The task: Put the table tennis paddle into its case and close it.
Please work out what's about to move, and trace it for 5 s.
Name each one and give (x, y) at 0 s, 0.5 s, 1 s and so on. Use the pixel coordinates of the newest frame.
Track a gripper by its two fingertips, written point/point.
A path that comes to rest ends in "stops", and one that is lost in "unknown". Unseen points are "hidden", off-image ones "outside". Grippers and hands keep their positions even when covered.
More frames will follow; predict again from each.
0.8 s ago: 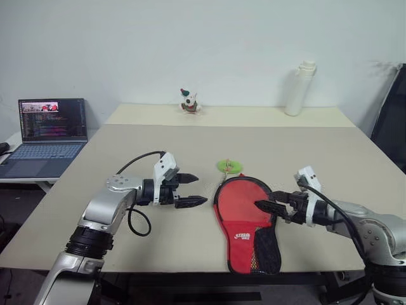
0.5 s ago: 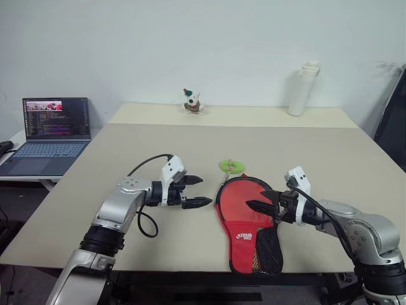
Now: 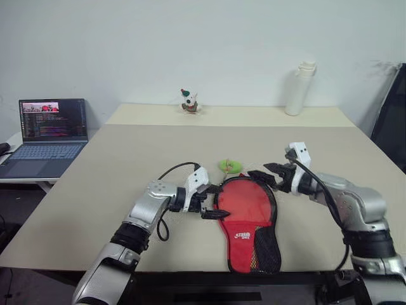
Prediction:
green zipper charm: (230, 166) (228, 166) (226, 166) (227, 165) (228, 164) (235, 158) (271, 160) (294, 217) (300, 259) (290, 290) (276, 286)
left gripper: (223, 189)/(230, 213) (228, 200)/(233, 224) (224, 205)/(231, 231) (229, 206)/(235, 232) (243, 198)/(248, 223) (249, 196)/(255, 220) (251, 196)/(257, 220) (252, 197)/(258, 221) (253, 198)/(259, 223) (254, 199)/(260, 223) (245, 196)/(251, 220)
right gripper: (263, 165)/(247, 172) (239, 154)/(230, 157) (228, 162)/(221, 165) (229, 163)/(226, 165) (230, 161)/(227, 164) (238, 155)/(235, 158) (273, 157)/(270, 159) (300, 217)/(297, 220) (308, 262)/(305, 265) (298, 295)/(295, 299) (299, 254)/(295, 262)

